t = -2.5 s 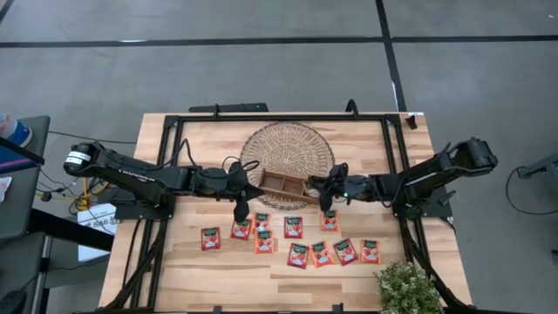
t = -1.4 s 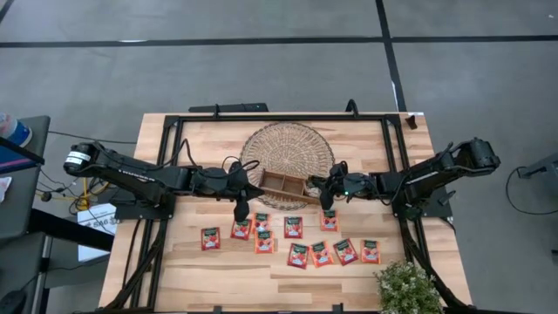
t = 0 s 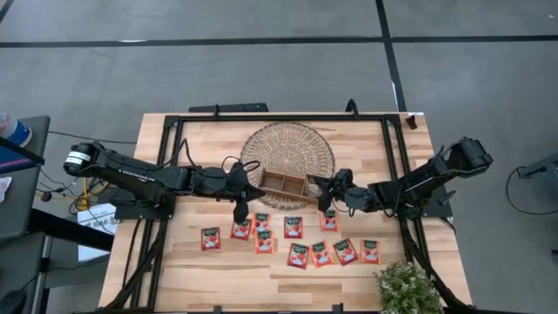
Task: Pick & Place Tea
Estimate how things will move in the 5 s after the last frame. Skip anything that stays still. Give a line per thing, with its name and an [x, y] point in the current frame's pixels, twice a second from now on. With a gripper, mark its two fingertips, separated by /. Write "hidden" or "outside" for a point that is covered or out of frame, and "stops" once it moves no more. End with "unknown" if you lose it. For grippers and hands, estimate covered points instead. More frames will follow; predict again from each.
robot's right gripper: [314, 179]/[314, 179] [319, 180]/[319, 180] [318, 179]/[318, 179] [316, 181]/[316, 181] [314, 182]/[314, 182] [314, 185]/[314, 185] [312, 189]/[314, 186] [313, 187]/[316, 183] [312, 188]/[314, 184] [313, 191]/[316, 187] [314, 186]/[317, 182]

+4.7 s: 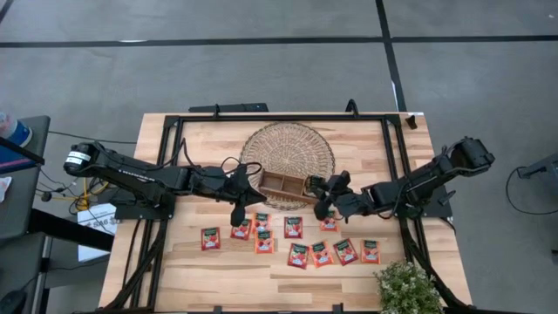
robot's right gripper: [310, 188]/[313, 184] [314, 188]/[317, 184] [311, 181]/[314, 177] [339, 191]/[341, 186] [358, 223]/[359, 219] [375, 244]/[376, 240] [375, 244]/[375, 240] [371, 247]/[371, 244] [372, 250]/[373, 242] [370, 254]/[371, 236] [370, 251]/[370, 233]

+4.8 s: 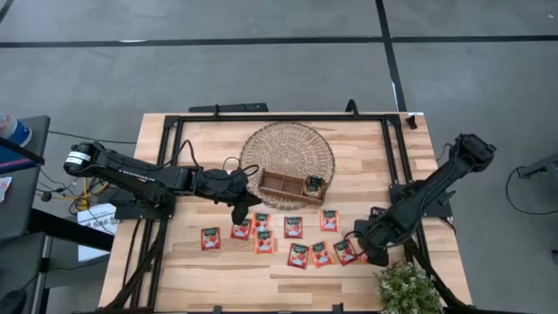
orange tea packet: [371, 252] hidden hidden hidden hidden hidden [282, 181] [279, 176] [277, 172] stops
robot's left gripper: [262, 202]/[262, 202] [262, 202]/[262, 202] [262, 202]/[262, 202] [262, 202]/[262, 202] [268, 198]/[268, 198] [272, 192]/[272, 193] [273, 175]/[274, 181] [272, 169]/[274, 174] [274, 167]/[276, 172] [274, 167]/[275, 169] [274, 165]/[274, 165]
robot's right gripper: [370, 252]/[371, 234] [371, 250]/[371, 235] [370, 242]/[370, 240] [370, 236]/[370, 236] [347, 212]/[347, 212] [310, 178]/[310, 178] [288, 174]/[288, 174] [282, 167]/[282, 167] stops

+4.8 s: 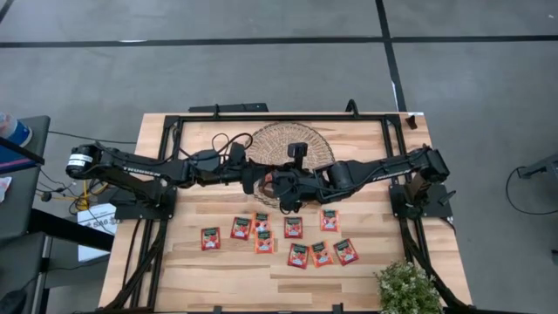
orange tea packet: [276, 171] [277, 168] [283, 171] [290, 174] [293, 175] [296, 176] [298, 180] stops
robot's left gripper: [274, 166]/[274, 166] [275, 164]/[275, 164] [295, 178]/[295, 178] [292, 175]/[292, 175] [293, 173]/[293, 173] [295, 177]/[295, 177] [299, 179]/[299, 179] [299, 180]/[299, 180] [298, 180]/[298, 180] [298, 177]/[298, 178] [297, 174]/[298, 178]
robot's right gripper: [277, 168]/[277, 168] [298, 150]/[298, 147] [330, 155]/[332, 150] [328, 161]/[330, 157] [326, 162]/[328, 158] [324, 163]/[326, 159] [321, 164]/[323, 159] [317, 166]/[319, 162] [315, 167]/[317, 163] stops

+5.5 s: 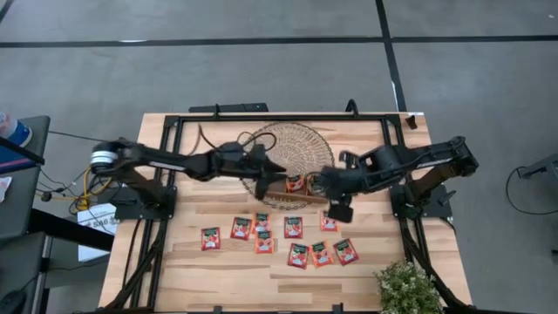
robot's left gripper: [287, 171]/[288, 176] [248, 179]/[250, 183] [240, 180]/[243, 184] stops
robot's right gripper: [329, 194]/[329, 189] [344, 224]/[344, 218] [336, 222]/[337, 210] [336, 218]/[338, 208] [335, 219]/[336, 210] [333, 220]/[337, 212] [343, 225]/[349, 218] [346, 232]/[351, 224] [340, 222]/[344, 212] stops

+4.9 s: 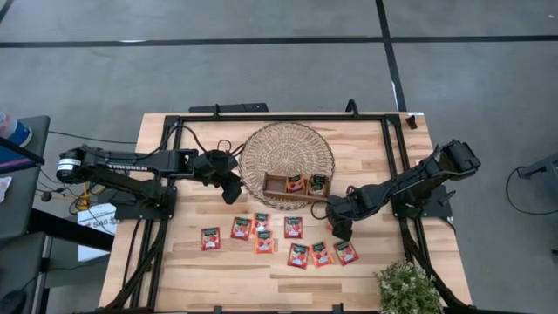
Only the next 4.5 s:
orange tea packet: [335, 222] [335, 219] hidden hidden [297, 175] [296, 177] [296, 179] stops
robot's right gripper: [339, 220]/[342, 213] [342, 217]/[342, 216] [344, 208]/[344, 208] [304, 173]/[304, 173] [297, 170]/[297, 170] [296, 176]/[296, 176] [297, 176]/[297, 176] [299, 176]/[299, 176] [300, 181]/[300, 178] [310, 174]/[310, 168]

